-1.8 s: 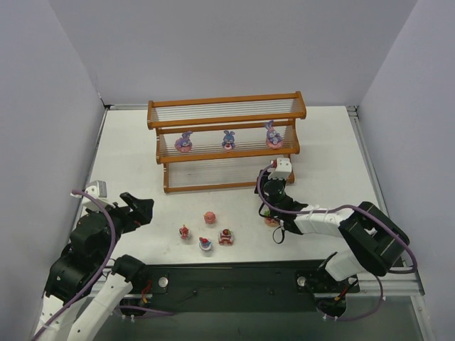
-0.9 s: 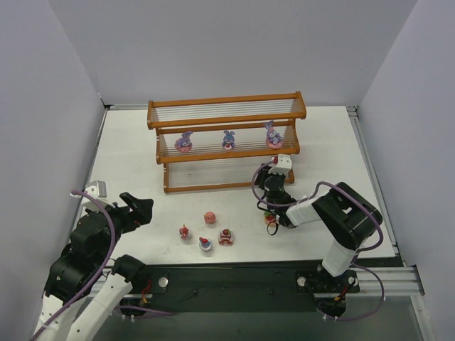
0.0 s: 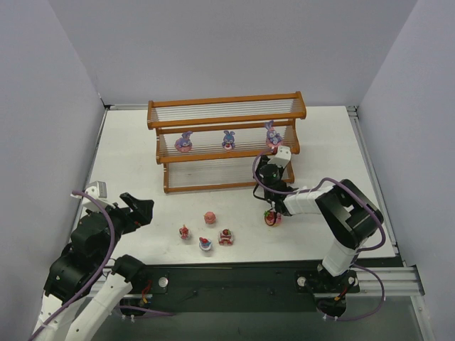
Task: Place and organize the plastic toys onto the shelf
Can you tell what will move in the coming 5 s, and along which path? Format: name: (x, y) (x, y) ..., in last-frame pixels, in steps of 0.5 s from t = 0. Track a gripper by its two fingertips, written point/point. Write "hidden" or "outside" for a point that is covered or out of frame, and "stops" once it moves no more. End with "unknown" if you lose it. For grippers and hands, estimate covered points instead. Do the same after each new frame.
pink strawberry tart toy: (272, 219) (272, 219) (272, 219) (272, 219) (272, 219) (272, 219) (272, 219) (267, 225) (265, 228) (265, 227) hidden
robot's right gripper: (260, 166)/(267, 167) (261, 168)/(269, 170) (265, 168)/(272, 170) (262, 168)/(274, 170) (261, 169)/(276, 171) (265, 187)/(280, 188) (280, 210)/(286, 212) (270, 210)/(275, 211) (263, 212)/(278, 215) (261, 218)/(281, 219) (255, 232)/(276, 228)

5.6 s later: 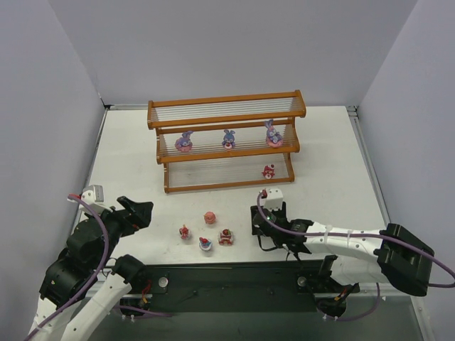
robot's right gripper: (255, 222)/(268, 220) (238, 187)/(251, 184) (229, 180)/(242, 177) (229, 176)/(242, 173) (229, 177)/(242, 174) (227, 177)/(244, 174) (224, 173)/(243, 170) (212, 212)/(229, 202) (218, 233)/(237, 228) (221, 231)/(234, 230) (220, 233)/(234, 233)

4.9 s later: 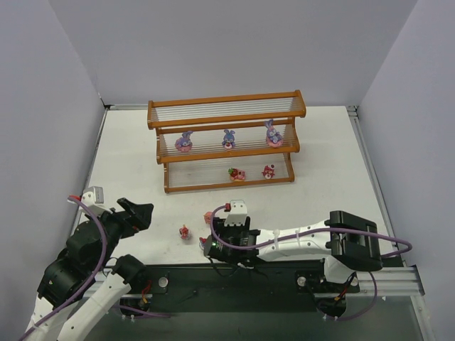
robot's right gripper: (217, 232)/(232, 232) (227, 233)/(234, 233) (230, 225)/(237, 225) (218, 197)/(224, 195) (205, 182)/(211, 179) (202, 178)/(208, 174) (203, 176)/(209, 173) (204, 177)/(210, 174) (204, 176)/(210, 173) (200, 174)/(210, 170) (197, 178)/(214, 170)

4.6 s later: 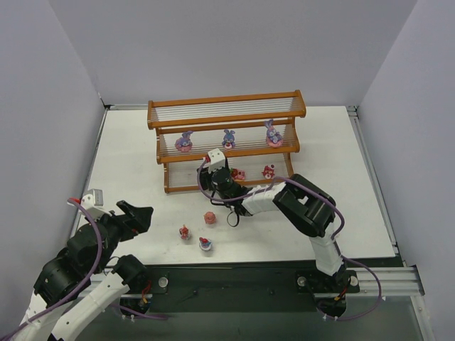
red and white cake bear toy: hidden hidden (208, 175) (208, 175) (208, 175) (208, 175) (208, 175) (206, 175) (201, 175) (197, 175) (197, 175)
robot's right gripper: (200, 174)/(211, 169) (196, 180)/(214, 171) (193, 190)/(213, 179) (213, 211)/(232, 201) (224, 206)/(232, 204) (211, 173)/(211, 173) (214, 174)/(214, 174) (211, 170)/(211, 170) (201, 172)/(201, 172) (205, 173)/(205, 173) (202, 178)/(202, 178)

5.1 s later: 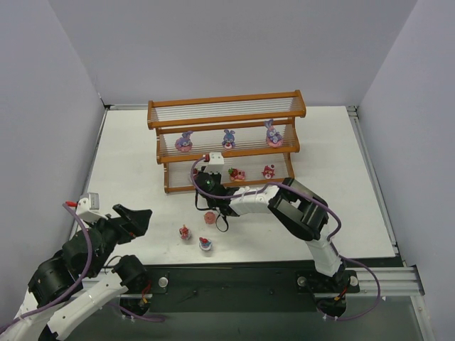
robot's right gripper: (201, 178)/(201, 178) (195, 179)/(195, 179) (192, 181)/(192, 181) (188, 178)/(188, 178) (193, 184)/(193, 184) (231, 175)/(231, 175) (249, 174)/(249, 174) (244, 176)/(244, 176) (243, 176)/(243, 176) (216, 179)/(233, 178) (203, 220)/(225, 213)

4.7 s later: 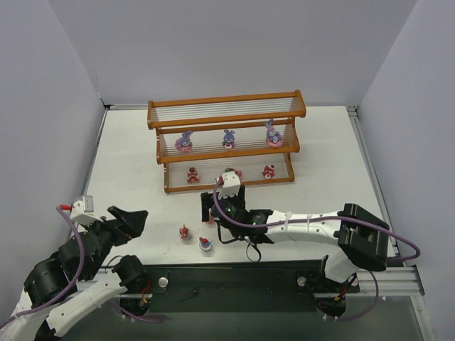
robot's right gripper: (203, 205)/(225, 200) (202, 234)/(223, 224) (197, 247)/(219, 242) (193, 247)/(211, 244) (199, 245)/(212, 243) (201, 245)/(211, 244) (204, 244)/(214, 242) (213, 201)/(224, 199) (228, 130)/(240, 129) (217, 112)/(228, 110) (213, 107)/(223, 105)

